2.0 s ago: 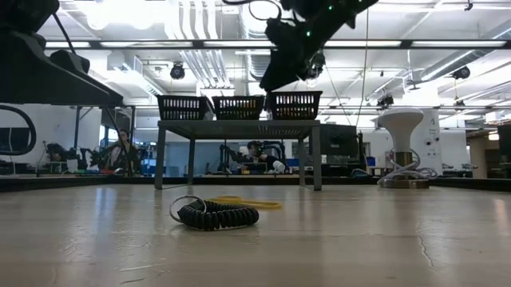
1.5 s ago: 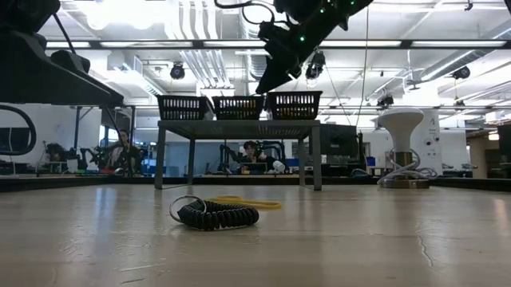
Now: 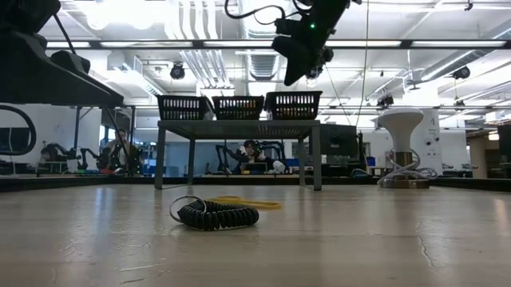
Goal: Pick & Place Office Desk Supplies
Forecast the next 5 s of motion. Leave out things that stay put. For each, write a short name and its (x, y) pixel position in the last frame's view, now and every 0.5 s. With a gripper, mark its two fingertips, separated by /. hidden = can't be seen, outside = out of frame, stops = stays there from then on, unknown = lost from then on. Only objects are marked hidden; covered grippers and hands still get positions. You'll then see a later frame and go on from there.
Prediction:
black coiled keychain with metal ring: (216, 214) (216, 214) (216, 214) (199, 211) (195, 210) (184, 167) (170, 113) hidden hidden hidden hidden
yellow rubber band: (241, 203) (241, 203) (241, 203) (241, 203) (241, 203) (241, 203) (241, 203) (241, 203) (241, 203) (241, 203) (248, 160)
robot's left gripper: (123, 101)/(109, 99) (123, 100)/(109, 99) (128, 87)/(108, 82) (175, 122)/(158, 130) (188, 151)/(149, 159) (201, 223)/(172, 235) (167, 155)/(165, 156) (201, 45)/(201, 44) (187, 88)/(191, 86) (199, 89)/(200, 82) (107, 62)/(80, 51)
robot's right gripper: (285, 86)/(286, 86) (262, 63)/(265, 64) (239, 118)/(237, 130) (247, 242)/(230, 231) (293, 178)/(284, 174) (324, 108)/(323, 107) (317, 105)/(317, 105) (304, 132)/(305, 131) (302, 130)/(303, 129) (279, 150)/(279, 149) (216, 202)/(228, 196)

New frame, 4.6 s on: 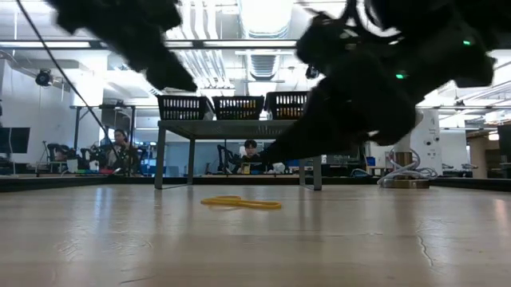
yellow rubber band: (241, 203) (250, 150) (259, 97) (266, 54) hidden hidden hidden hidden hidden hidden hidden
robot's left gripper: (199, 90)/(195, 82) (92, 59)/(63, 47) (105, 92)/(83, 86) (114, 95)/(96, 90) (116, 96)/(99, 91) (117, 100)/(100, 96) (137, 106)/(129, 100) (179, 120)/(179, 116) (181, 112)/(181, 107) (176, 121)/(175, 118) (164, 142)/(162, 143)
robot's right gripper: (267, 158)/(268, 158) (211, 210)/(223, 203) (254, 191)/(254, 191) (274, 30)/(274, 30) (291, 68)/(292, 68) (299, 53)/(304, 59) (405, 31)/(393, 43) (408, 53)/(400, 59) (419, 75)/(413, 80) (412, 87)/(412, 87) (412, 87)/(412, 87)

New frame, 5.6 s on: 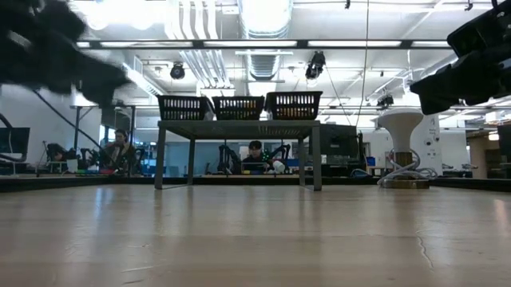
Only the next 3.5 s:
robot's left gripper: (137, 89)/(126, 79) (109, 91)/(84, 88) (108, 39)/(85, 31) (114, 61)/(113, 60) (119, 65)/(119, 65) stops

